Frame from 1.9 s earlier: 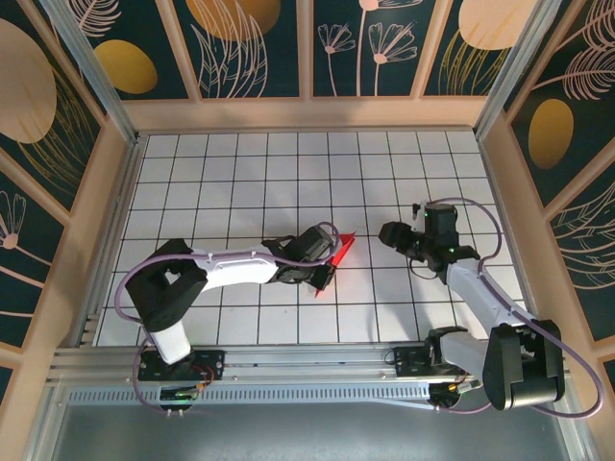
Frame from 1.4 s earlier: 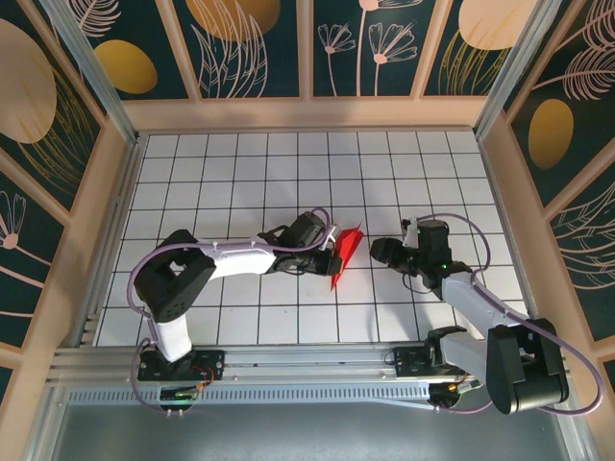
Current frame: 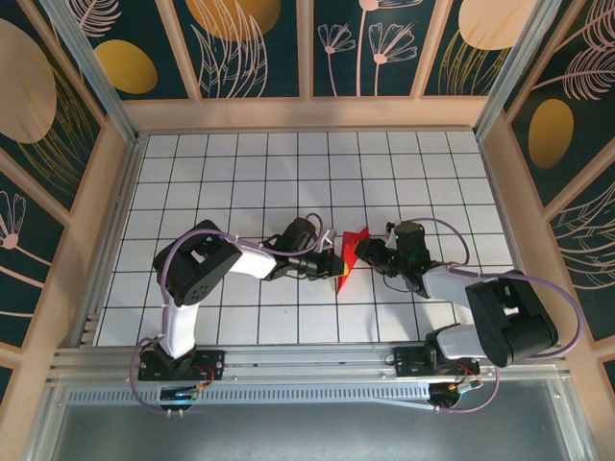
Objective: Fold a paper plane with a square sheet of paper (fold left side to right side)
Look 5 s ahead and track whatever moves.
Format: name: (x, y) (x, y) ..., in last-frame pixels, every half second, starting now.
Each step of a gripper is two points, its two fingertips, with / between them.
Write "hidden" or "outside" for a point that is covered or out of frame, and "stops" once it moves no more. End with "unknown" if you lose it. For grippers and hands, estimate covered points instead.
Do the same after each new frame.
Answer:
robot's right gripper: (355, 249)/(363, 255) (353, 249)/(360, 255) (350, 247)/(357, 253) (348, 247)/(356, 253) (348, 247)/(356, 252) (348, 247)/(355, 252) (348, 247)/(355, 252) (347, 246)/(355, 252) (350, 247)/(358, 253) (359, 241)/(359, 242) (353, 248)/(353, 248)

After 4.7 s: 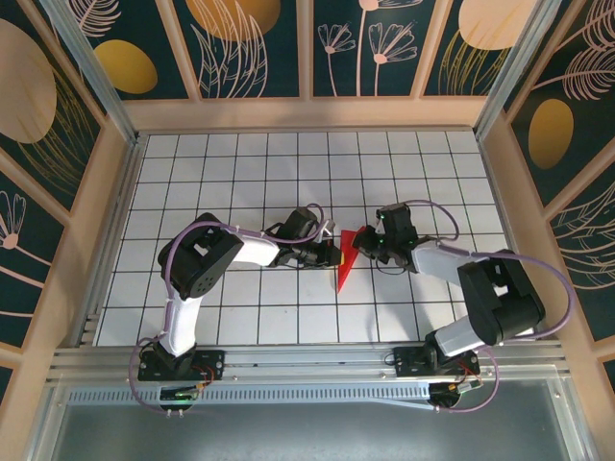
robot's left gripper: (342, 262)/(342, 262) (341, 262)/(341, 262) (341, 262)/(341, 262) (332, 248)/(337, 248) (344, 264)/(344, 264) (344, 275)/(344, 275) (343, 279)/(343, 279) stops
robot's right gripper: (354, 244)/(354, 244) (353, 248)/(353, 248) (353, 252)/(354, 252) (354, 252)/(354, 252) (354, 252)/(354, 252) (354, 252)/(354, 252) (354, 252)/(354, 252) (356, 240)/(356, 240) (353, 257)/(353, 257) (346, 256)/(346, 256) (346, 254)/(346, 254)

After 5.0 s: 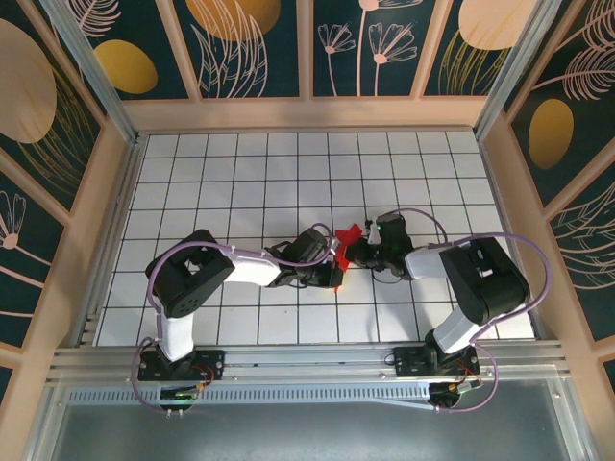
robot's right gripper: (346, 254)/(346, 254) (350, 241)/(351, 241) (352, 232)/(353, 232) (369, 219)/(370, 219) (356, 242)/(356, 242) (340, 257)/(340, 257) stops

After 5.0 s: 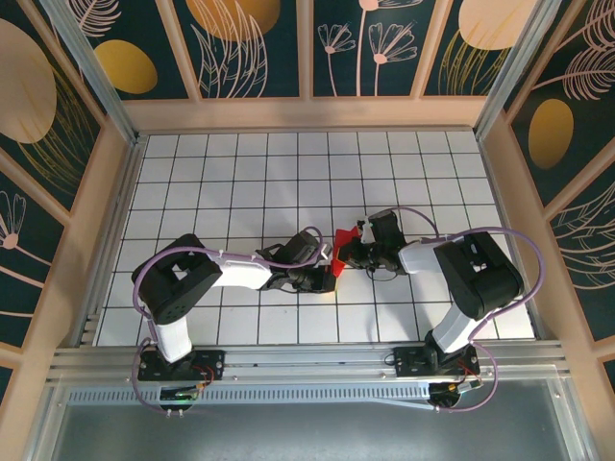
robot's left gripper: (335, 287)/(335, 287) (334, 288)/(334, 288) (323, 297)/(323, 297) (331, 274)/(331, 274) (340, 280)/(340, 280) (339, 278)/(339, 278) (337, 279)/(337, 279) (331, 292)/(331, 292) (323, 281)/(323, 281) (281, 250)/(289, 251) (262, 245)/(272, 246)
robot's right gripper: (338, 258)/(338, 258) (337, 258)/(338, 258) (337, 258)/(337, 258) (337, 258)/(337, 258) (336, 258)/(336, 258) (336, 258)/(336, 258) (335, 258)/(335, 258) (334, 258)/(334, 258) (336, 241)/(346, 244) (332, 237)/(352, 239) (347, 247)/(350, 248)

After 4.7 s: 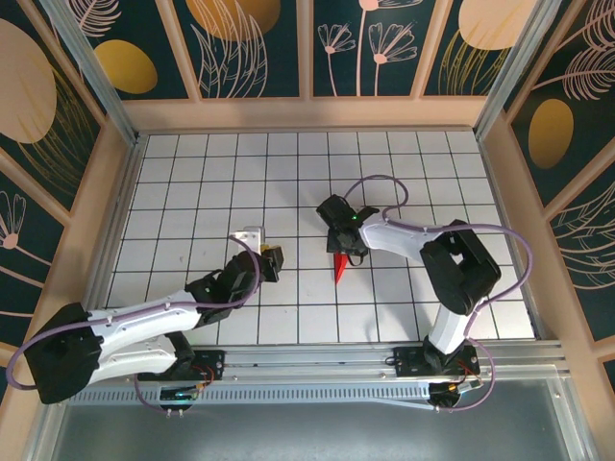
red paper plane: (343, 246) (345, 237) (334, 222) (316, 222) (296, 250) (307, 247) stops
robot's left gripper: (268, 247)/(278, 248) (250, 242)/(264, 241) (221, 236)/(241, 232) (218, 238)/(240, 233) (219, 238)/(241, 233) (223, 240)/(245, 235) (224, 239)/(246, 234) (221, 239)/(250, 235) (225, 239)/(255, 238) stops
robot's right gripper: (337, 245)/(354, 247) (351, 241)/(351, 241) (359, 209)/(359, 209) (323, 225)/(323, 225) (305, 252)/(306, 252) (314, 250)/(316, 250) (315, 246)/(324, 247) (302, 236)/(317, 237) (301, 252)/(317, 252) (304, 255)/(316, 255) (307, 256)/(314, 256)

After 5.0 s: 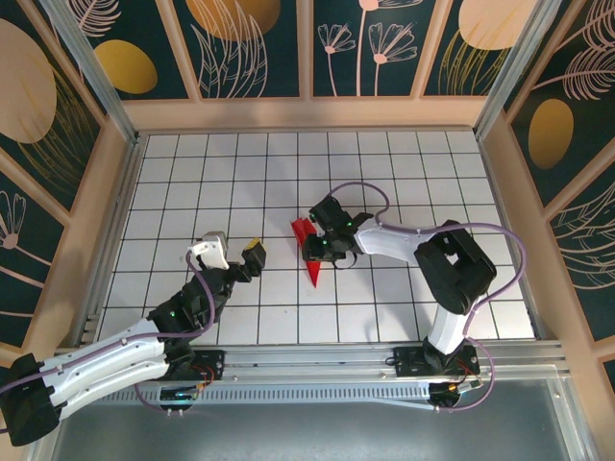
red paper plane: (308, 246) (310, 246) (310, 245) (309, 240) (319, 217) (327, 199) stops
robot's right gripper: (306, 256)/(314, 256) (305, 257)/(311, 257) (305, 259)/(310, 259) (310, 253)/(310, 253) (323, 209)/(323, 209) (329, 209)/(330, 209) (330, 212)/(331, 212) (325, 212)/(333, 212) stops

